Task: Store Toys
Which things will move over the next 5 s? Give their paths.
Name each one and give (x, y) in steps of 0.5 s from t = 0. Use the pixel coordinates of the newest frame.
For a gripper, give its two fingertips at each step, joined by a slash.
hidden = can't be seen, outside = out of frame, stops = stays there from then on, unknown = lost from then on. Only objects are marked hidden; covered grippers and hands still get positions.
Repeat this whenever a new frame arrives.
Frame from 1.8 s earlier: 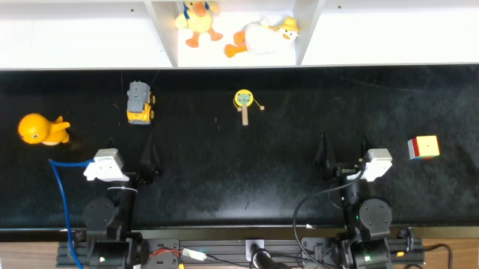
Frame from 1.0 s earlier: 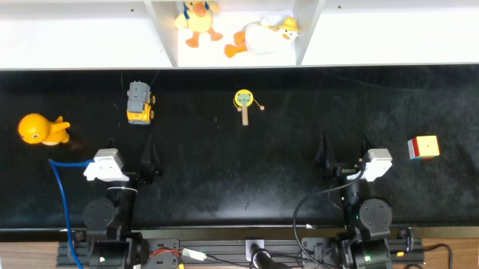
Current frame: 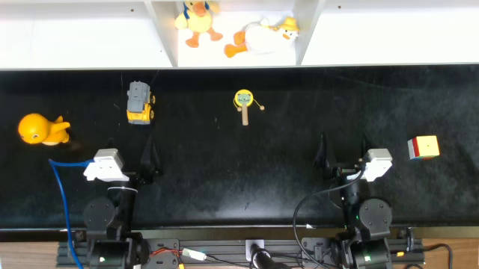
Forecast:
robot's left gripper: (116, 138)/(152, 136) (116, 138)/(152, 136) (116, 138)/(152, 136) (116, 138)/(152, 136) (112, 136)/(148, 133) (73, 133)/(118, 123) (12, 86)/(61, 67) outside/(24, 99) outside/(37, 123) (14, 145)/(53, 133) (24, 143)/(58, 133)

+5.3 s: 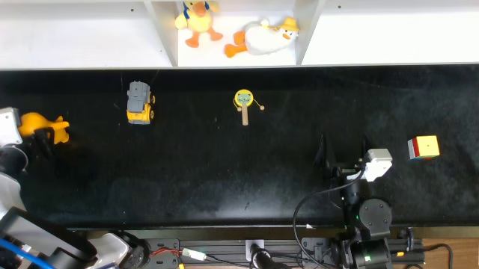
orange dinosaur toy: (43, 129) (38, 118) (32, 107) (33, 76) (35, 39) (40, 33) stops
robot's left gripper: (26, 136)/(53, 129) (35, 128)/(48, 125) (28, 120)/(38, 118) (24, 71)/(36, 69) (26, 41)/(37, 40) (33, 35)/(43, 34) (36, 31)/(48, 30) (28, 35)/(60, 30) (29, 39)/(64, 33) (28, 64)/(65, 53) (79, 88)/(116, 82)

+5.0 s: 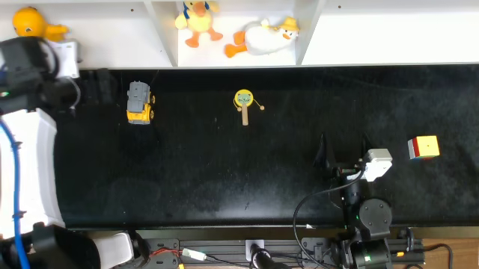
yellow and gray toy truck: (140, 103) (140, 103) (140, 103) (139, 103) (138, 103) (133, 98) (127, 85) (119, 53) (118, 37) (121, 29) (123, 31)
robot's left gripper: (79, 88)/(116, 82) (113, 107)/(149, 106) (119, 114)/(154, 112) (120, 109)/(154, 107) (128, 111)/(148, 109) (128, 112)/(148, 111) (116, 94)/(139, 93) (110, 57)/(133, 56) (110, 44)/(132, 42) (112, 33)/(134, 30) (114, 41)/(136, 38)

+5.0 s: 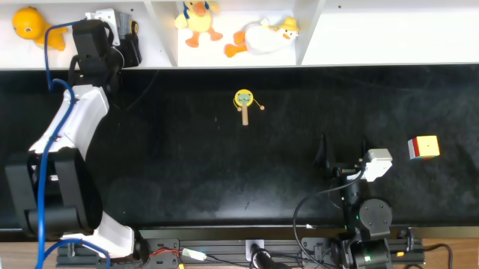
robot's left gripper: (114, 41)/(136, 38) (107, 42)/(142, 37) (97, 48)/(135, 43) (91, 92)/(132, 85) (83, 103)/(127, 96) (86, 107)/(129, 101) (105, 134)/(142, 128) (110, 138)/(146, 134) stops

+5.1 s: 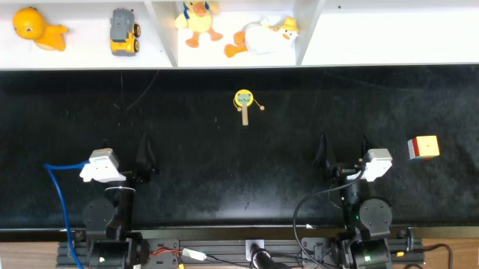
robot's right gripper: (324, 134)/(362, 134) (324, 134)/(362, 134) (314, 138)/(349, 133) (304, 135)/(340, 128) (266, 107)/(305, 98) (236, 114)/(272, 109) (232, 125)/(265, 120) (229, 124)/(262, 119) (240, 122)/(257, 119) (249, 125)/(253, 124) (258, 135)/(262, 134)

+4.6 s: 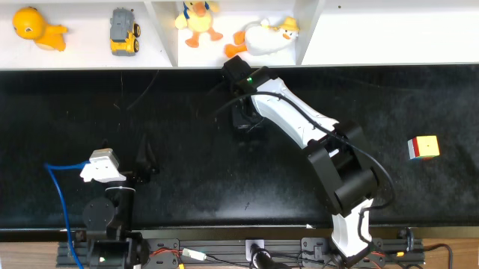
yellow rattle drum: hidden hidden hidden hidden (346, 53) (341, 50) (341, 49) (341, 41) (341, 26) (340, 26) (337, 30)
robot's right gripper: (249, 125)/(253, 125) (259, 134)/(264, 133) (301, 123)/(306, 124) (348, 109)/(353, 110) (347, 73)/(351, 72) (340, 70)/(344, 69) (340, 69)/(344, 68) (340, 60)/(345, 59) (342, 46)/(346, 45) (335, 48)/(340, 48) (320, 58)/(354, 53)

